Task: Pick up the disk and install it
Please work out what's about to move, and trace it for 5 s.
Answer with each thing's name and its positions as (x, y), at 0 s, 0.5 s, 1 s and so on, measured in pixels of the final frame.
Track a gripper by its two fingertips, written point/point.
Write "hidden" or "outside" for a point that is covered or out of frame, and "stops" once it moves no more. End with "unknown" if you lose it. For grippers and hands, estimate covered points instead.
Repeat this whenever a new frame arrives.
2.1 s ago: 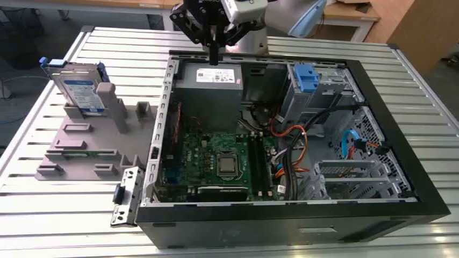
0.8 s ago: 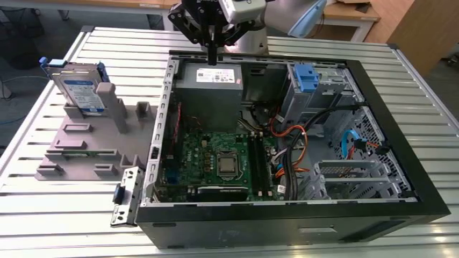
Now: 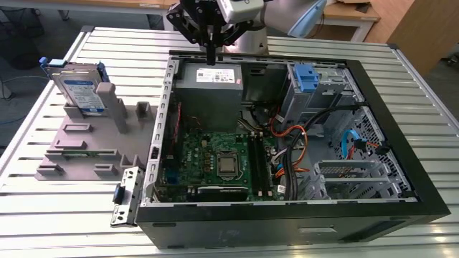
black robot gripper: (209, 64)/(213, 64) (208, 64)/(212, 64) (207, 64)/(211, 64) (205, 64)/(209, 64) (203, 64)/(207, 64) (201, 64)/(205, 64) (198, 64)/(203, 64) (196, 64)/(200, 64) (194, 64)/(199, 64) stops

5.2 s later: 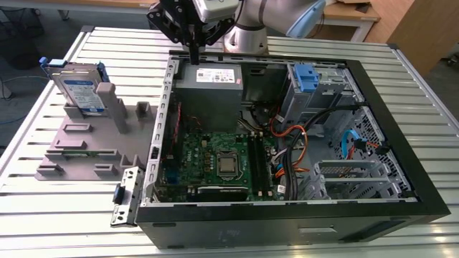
black robot gripper: (192, 64)/(196, 64) (192, 64)/(196, 64) (192, 64)/(196, 64) (189, 64)/(194, 64) (187, 64)/(191, 64) (184, 64)/(188, 64) (183, 64)/(187, 64) stops

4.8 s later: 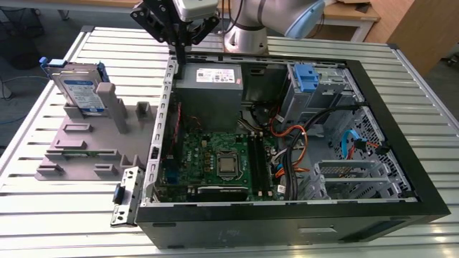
black robot gripper: (179, 64)/(184, 64) (178, 64)/(183, 64) (177, 64)/(182, 64) (176, 64)/(180, 64) (174, 64)/(178, 64) (172, 64)/(177, 64) (169, 64)/(174, 64) (165, 63)/(169, 63) (159, 63)/(163, 63) (152, 63)/(157, 63) (147, 63)/(151, 63)

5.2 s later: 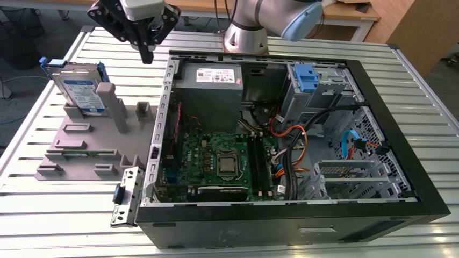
black robot gripper: (145, 63)/(149, 63) (144, 63)/(148, 63) (143, 63)/(147, 63) (142, 63)/(146, 63) (141, 63)/(145, 63) (138, 63)/(143, 63) (135, 63)/(139, 63) (131, 63)/(135, 63) (126, 63)/(130, 63) (122, 63)/(126, 63) (116, 63)/(120, 63)

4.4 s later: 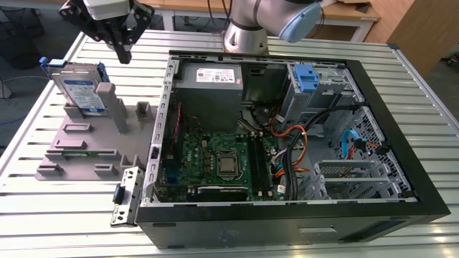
black robot gripper: (123, 63)/(127, 63) (117, 63)/(122, 63) (112, 63)/(116, 63) (106, 63)/(111, 63) (101, 63)/(105, 63) (96, 63)/(100, 63) (90, 63)/(94, 63) (84, 63)/(89, 63) (79, 63)/(83, 63) (74, 63)/(78, 63) (68, 64)/(72, 64)

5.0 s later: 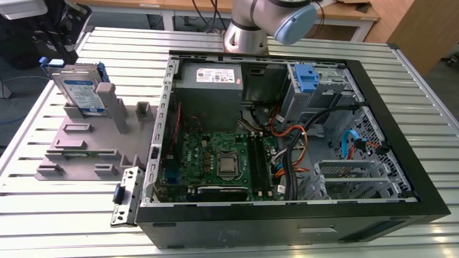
black robot gripper: (68, 64)/(72, 64) (63, 64)/(67, 64) (59, 64)/(63, 64) (58, 64)/(62, 64) (58, 61)/(62, 61) (59, 60)/(64, 60) (61, 58)/(65, 58) (59, 58)/(63, 58) (56, 58)/(61, 58) stops

